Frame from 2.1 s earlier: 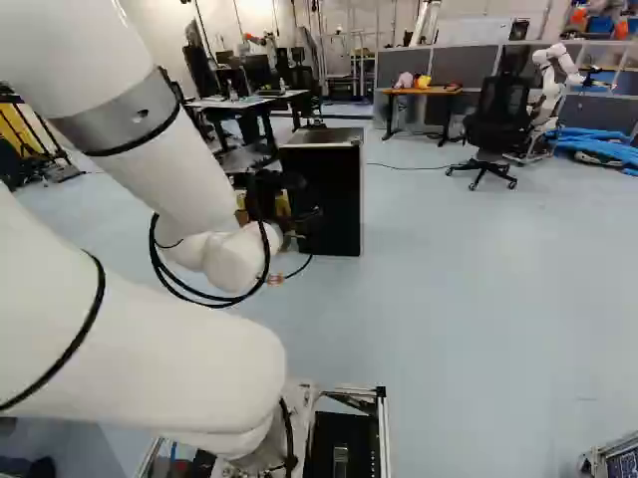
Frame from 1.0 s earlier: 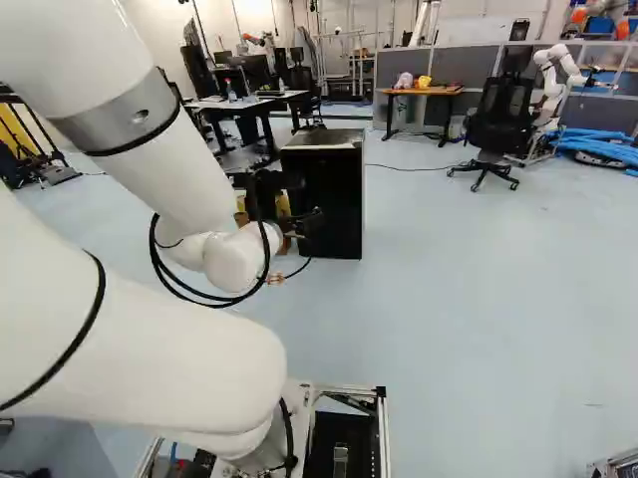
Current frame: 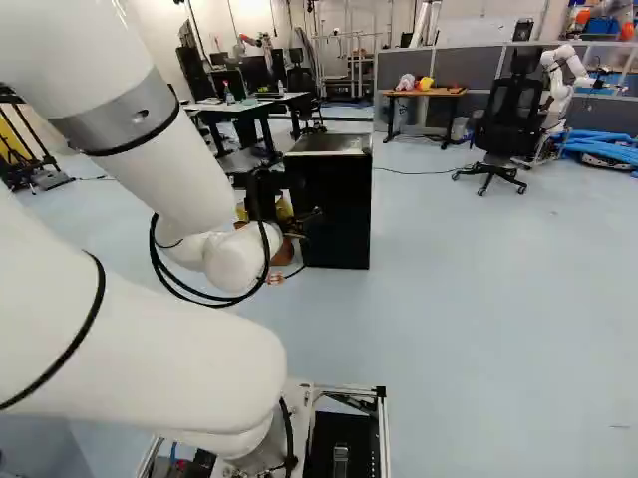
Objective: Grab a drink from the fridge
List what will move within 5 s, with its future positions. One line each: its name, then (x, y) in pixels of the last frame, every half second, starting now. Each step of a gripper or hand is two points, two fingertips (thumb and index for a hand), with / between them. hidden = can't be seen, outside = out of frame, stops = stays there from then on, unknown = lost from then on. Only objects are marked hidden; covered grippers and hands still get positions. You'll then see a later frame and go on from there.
black mini fridge door: (330, 211) (335, 216) (340, 220) (346, 225) (353, 229) (355, 233) (352, 237) (352, 242) (353, 247) (353, 252) (353, 255)

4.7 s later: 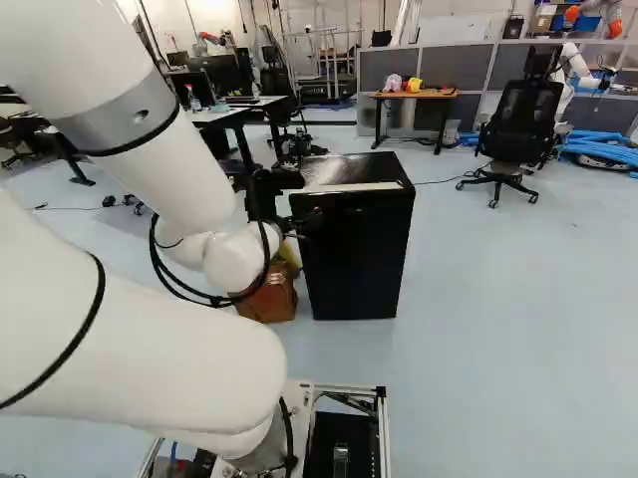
black gripper with orange fingertips: (281, 193)/(319, 209) (281, 194)/(320, 210) (281, 197)/(322, 211) (281, 200)/(323, 214) (279, 201)/(319, 214) (273, 202)/(312, 213) (268, 203)/(305, 212) (265, 206)/(299, 213) (267, 208)/(298, 218) (272, 209)/(299, 221) (281, 206)/(303, 222)

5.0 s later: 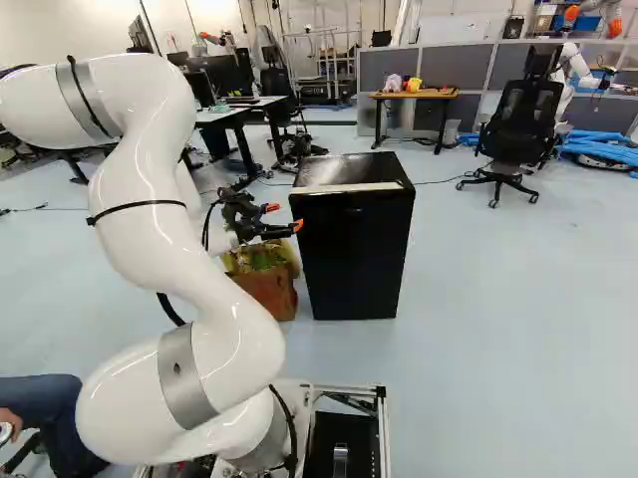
black mini fridge door: (353, 255) (353, 255) (353, 255) (353, 255) (353, 255) (353, 255) (353, 257) (353, 260) (354, 263) (357, 269) (362, 278)
black gripper with orange fingertips: (280, 206)/(303, 222) (288, 205)/(308, 224) (291, 203)/(309, 223) (291, 201)/(309, 221) (290, 199)/(309, 219) (290, 199)/(310, 219) (293, 200)/(312, 221) (295, 203)/(313, 226) (296, 211)/(316, 235) (307, 220)/(324, 247) (325, 230)/(335, 261)

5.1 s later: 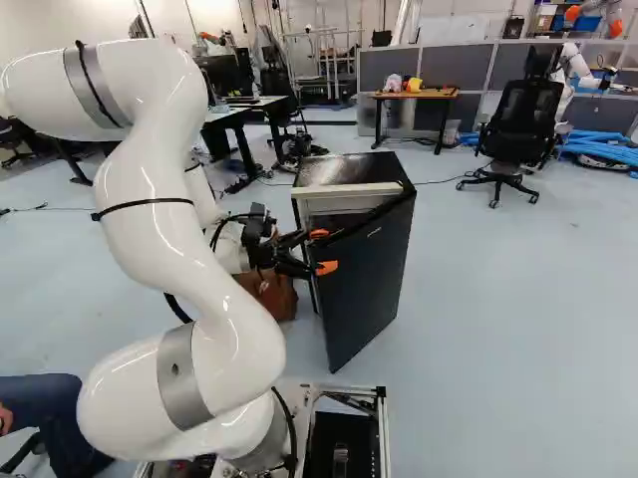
black mini fridge door: (364, 280) (375, 288) (390, 294) (403, 297) (416, 298) (430, 298) (447, 295) (459, 291) stops
black gripper with orange fingertips: (329, 233)/(338, 264) (351, 249)/(350, 287) (373, 257)/(363, 299) (394, 263)/(376, 304) (416, 265)/(392, 306) (438, 267)/(408, 306) (465, 260)/(433, 299) (481, 252)/(452, 292) (480, 247)/(460, 289) (468, 241)/(461, 283) (446, 235)/(456, 274)
human hand: (1, 417)/(4, 433) (1, 417)/(4, 433) (1, 417)/(4, 433) (1, 417)/(4, 433) (1, 417)/(4, 433) (1, 417)/(4, 433) (1, 417)/(4, 433) (1, 418)/(4, 434) (1, 418)/(3, 434) (1, 420)/(2, 436) (0, 431)/(0, 445)

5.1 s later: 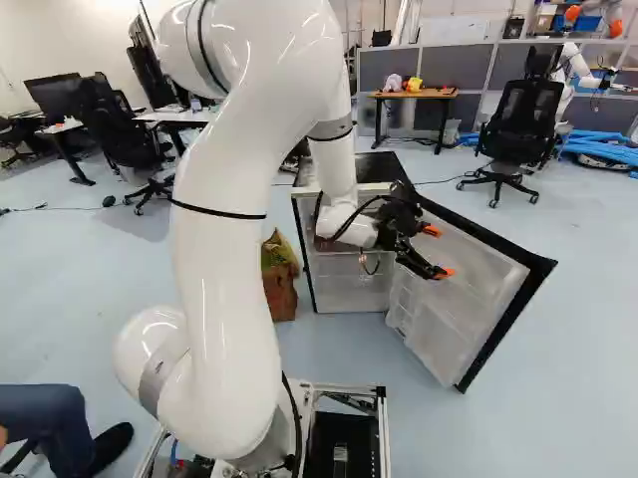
black gripper with orange fingertips: (442, 234)/(455, 272) (413, 227)/(438, 259) (389, 221)/(421, 246) (370, 216)/(404, 235) (351, 215)/(387, 228) (339, 221)/(374, 231) (332, 230)/(370, 237) (330, 236)/(369, 243) (330, 240)/(370, 246) (330, 244)/(371, 250) (329, 246)/(370, 252)
human hand: (0, 433)/(0, 447) outside outside outside outside outside outside outside outside (54, 465)/(68, 476) (52, 466)/(65, 476)

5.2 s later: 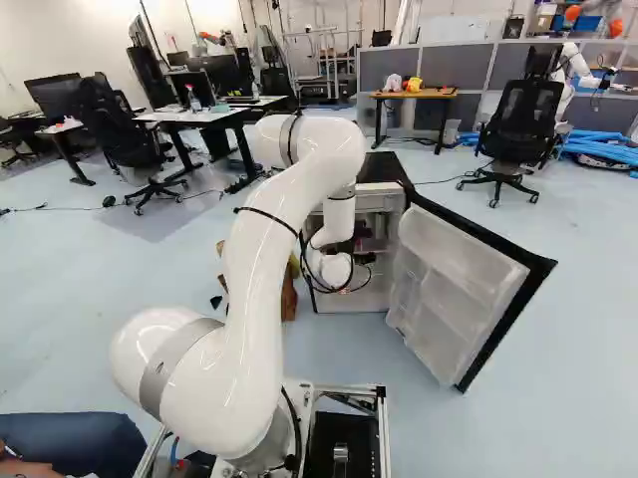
black gripper with orange fingertips: (329, 246)/(370, 253) (329, 245)/(369, 252) (329, 243)/(369, 249) (329, 240)/(368, 246) (329, 237)/(367, 243) (329, 236)/(367, 242) (330, 236)/(365, 241) (334, 236)/(362, 240) (338, 236)/(358, 238) stops

